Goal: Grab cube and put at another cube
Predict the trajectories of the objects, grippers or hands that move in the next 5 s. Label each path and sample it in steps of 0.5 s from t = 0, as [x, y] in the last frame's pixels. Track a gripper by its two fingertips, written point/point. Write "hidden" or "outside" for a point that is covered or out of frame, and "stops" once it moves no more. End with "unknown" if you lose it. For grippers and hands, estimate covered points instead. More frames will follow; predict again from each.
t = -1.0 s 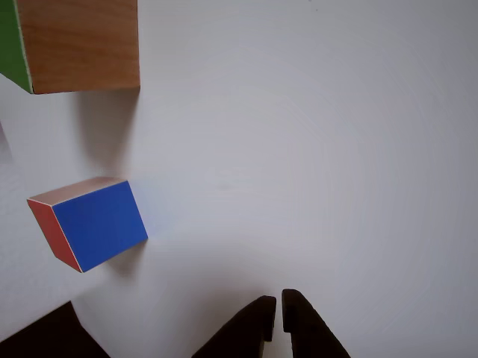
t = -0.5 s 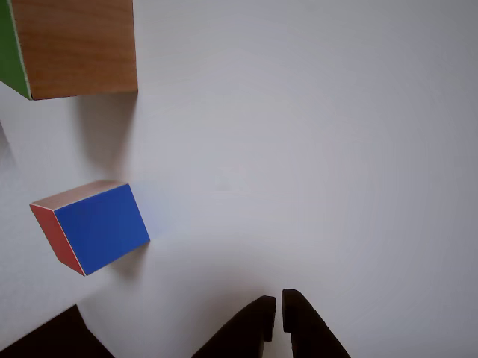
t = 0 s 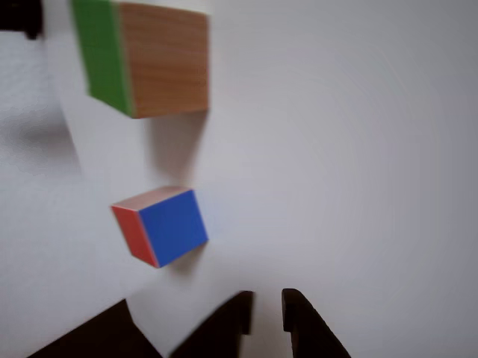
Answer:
wooden cube with green face: [146, 57] [157, 198] [204, 200] [197, 238] [183, 288] [203, 309] [205, 308] [205, 308] [205, 308] [199, 289] [186, 242]
black gripper: [249, 292]/[288, 290] [127, 291]/[288, 286] [85, 295]/[288, 286] [83, 295]/[288, 286] [93, 293]/[289, 286] [123, 288]/[290, 286] [133, 287]/[290, 286] [133, 287]/[290, 286] [132, 287]/[289, 286] [124, 289]/[289, 286] [105, 293]/[289, 286]

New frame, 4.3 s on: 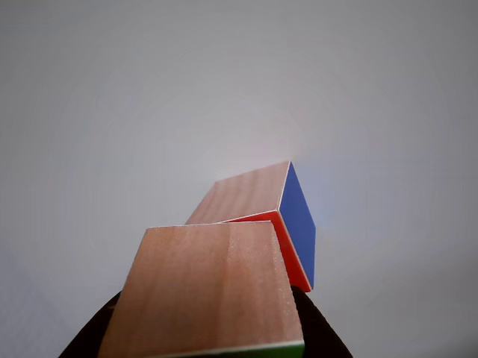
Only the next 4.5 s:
wooden cube with green face: [204, 308] [191, 261] [178, 214] [165, 167] [127, 197] [29, 195] [2, 191] [5, 205] [10, 224] [14, 242]
black gripper: [131, 287]/[289, 286] [113, 291]/[289, 286] [94, 295]/[289, 286] [75, 299]/[288, 286] [86, 297]/[288, 288] [232, 297]/[288, 290] [271, 297]/[288, 291] stops

